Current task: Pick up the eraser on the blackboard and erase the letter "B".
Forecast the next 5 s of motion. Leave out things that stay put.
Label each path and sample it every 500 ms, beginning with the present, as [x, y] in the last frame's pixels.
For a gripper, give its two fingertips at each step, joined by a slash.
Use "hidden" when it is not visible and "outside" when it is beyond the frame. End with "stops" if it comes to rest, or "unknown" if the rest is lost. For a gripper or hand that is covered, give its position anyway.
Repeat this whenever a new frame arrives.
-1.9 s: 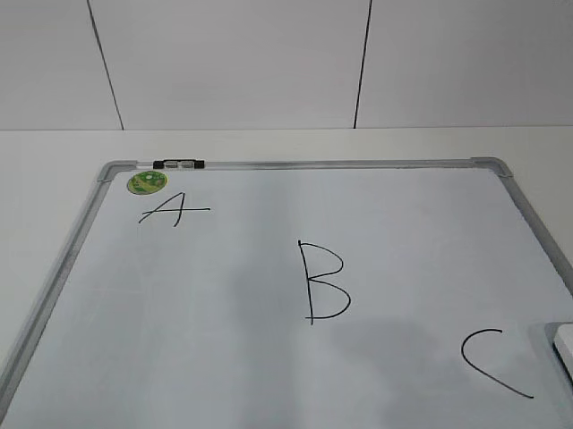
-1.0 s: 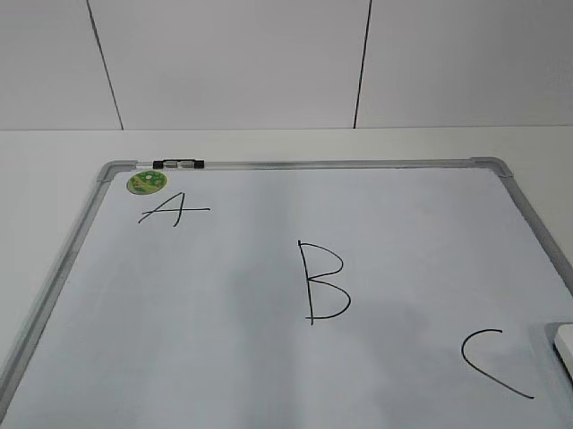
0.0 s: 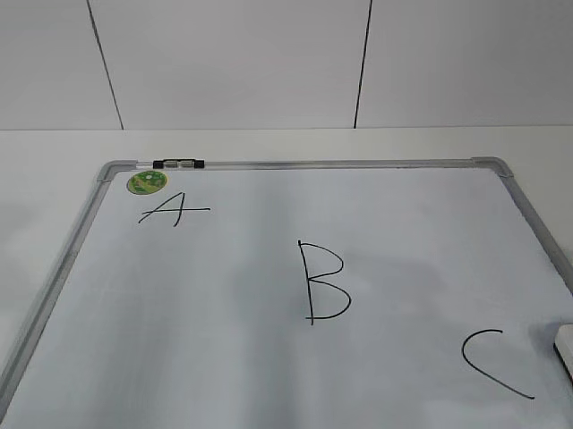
robot's left gripper: outside outside outside/[14, 216] [50, 219]/[72, 219] [73, 242]/[93, 242] [79, 247]/[98, 247] [89, 247]/[92, 247] stops

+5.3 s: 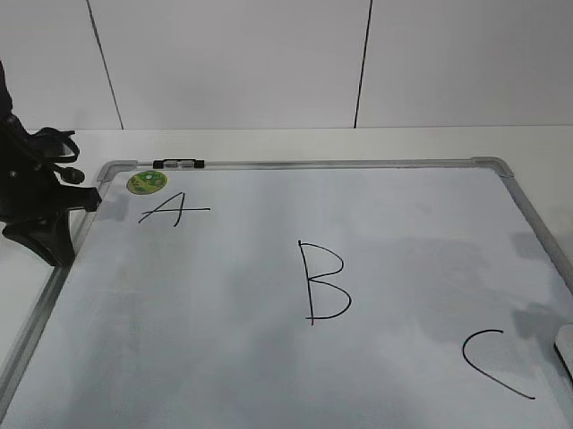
white board eraser: [571, 375] [571, 375] [571, 375] [571, 367] [571, 356] [565, 308] [526, 236] [418, 244] [340, 261] [317, 277] [315, 282]
robot's right gripper: outside outside outside outside outside [570, 316]/outside [498, 241]/[548, 256] [389, 255]/[435, 250] [299, 265]/[343, 247] [284, 298]/[325, 275] [284, 300]/[324, 278]

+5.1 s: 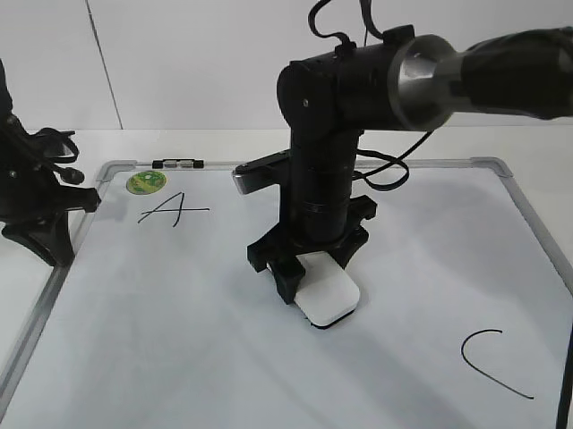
white board eraser: [314, 283] [310, 285] [304, 287] [295, 293] [300, 291] [316, 284] [311, 299] [314, 309] [351, 294] [394, 269] [349, 274]
robot's right gripper: [287, 297]/[328, 276] [346, 257]/[387, 247] [332, 270]/[370, 249] [258, 321]/[299, 294] [266, 315]/[306, 289] [287, 281]/[329, 256] [274, 300]/[315, 274] [295, 337]/[333, 308] [317, 317]/[356, 294] [372, 278]/[411, 262] [320, 289]/[358, 268]

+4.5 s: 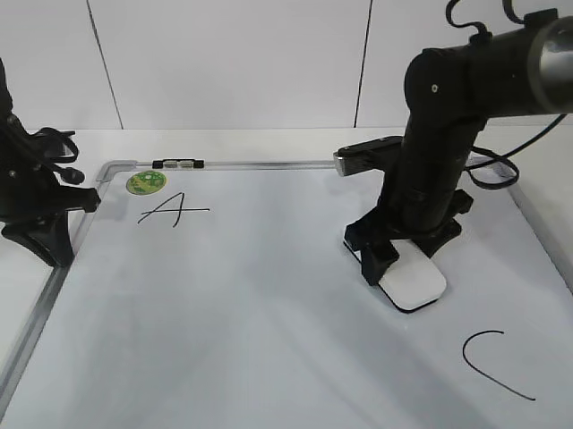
white board eraser: [396, 268] [348, 274] [271, 289] [288, 286] [349, 250] [385, 236] [393, 214] [435, 178] [512, 197] [526, 213] [536, 230]
robot's right gripper: [370, 277]/[409, 262] [319, 290]/[357, 269] [249, 306]/[289, 277] [264, 306]/[301, 278] [328, 261]/[367, 248] [366, 247]/[405, 237] [366, 227]/[405, 219] [414, 173]/[456, 170] [484, 216]/[531, 213] [512, 244]/[559, 243] [504, 245]/[550, 243]

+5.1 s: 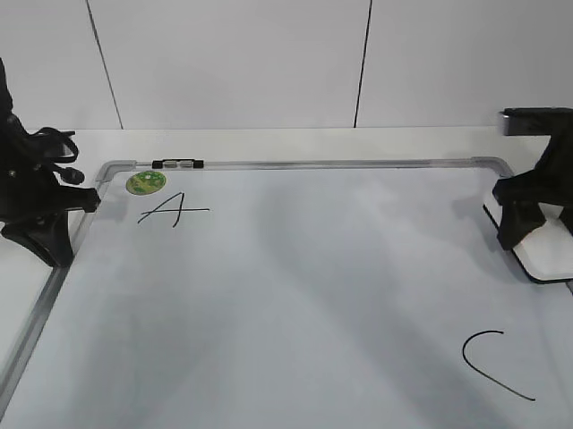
white board eraser: [536, 235] [541, 235] [542, 234] [541, 233] [541, 232] [541, 232] [537, 246] [530, 254] stops
robot's right gripper: [506, 246]/[552, 243] [515, 245]/[560, 239] [514, 245]/[559, 239] [512, 243]/[558, 240] [511, 242]/[558, 240] [511, 242]/[558, 240] [510, 258]/[556, 256] [508, 259]/[558, 257] [509, 261]/[560, 260] [512, 265]/[564, 263] [506, 211]/[558, 212]

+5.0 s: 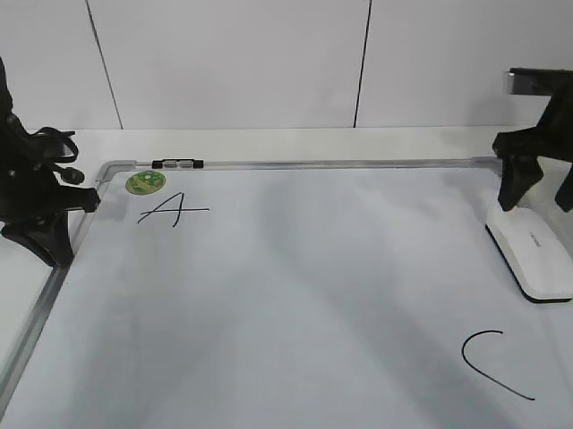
robot's left gripper: [86, 250]/[88, 250] [86, 250]/[88, 250] [68, 248]/[96, 248] [50, 224]/[85, 225] outside/[28, 156] outside outside outside stops
robot's right gripper: [505, 207]/[557, 207] [504, 184]/[555, 187] [511, 164]/[564, 168] [520, 140]/outside outside outside outside outside outside outside outside

